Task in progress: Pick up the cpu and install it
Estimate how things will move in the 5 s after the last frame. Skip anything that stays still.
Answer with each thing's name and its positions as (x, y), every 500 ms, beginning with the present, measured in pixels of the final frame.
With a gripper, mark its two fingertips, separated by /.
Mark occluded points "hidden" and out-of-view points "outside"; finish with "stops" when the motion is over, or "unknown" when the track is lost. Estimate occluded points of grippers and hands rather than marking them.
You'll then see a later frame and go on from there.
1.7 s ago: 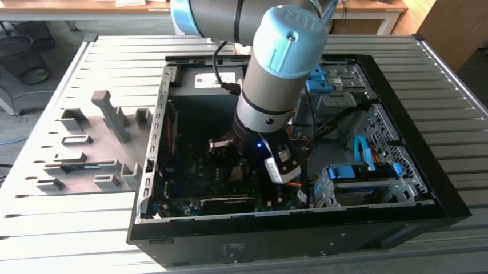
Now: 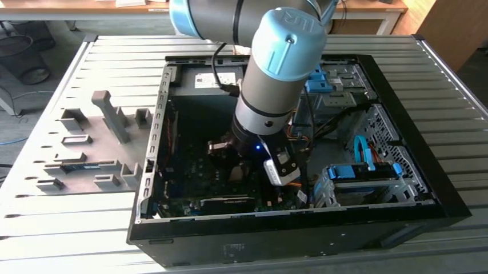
square CPU chip: (242, 168) (242, 167) (241, 166) (241, 165) (240, 165) (239, 160) (239, 158) (243, 158) (244, 158) (242, 159) (240, 159)
gripper: (247, 176)/(229, 176) (246, 176)/(228, 176) (244, 176)/(227, 176) (244, 177)/(227, 176) (245, 175)/(227, 175) (245, 171)/(227, 171) (245, 171)/(227, 171) (252, 170)/(234, 171) (257, 170)/(239, 171) (254, 170)/(236, 172) (250, 172)/(232, 173)

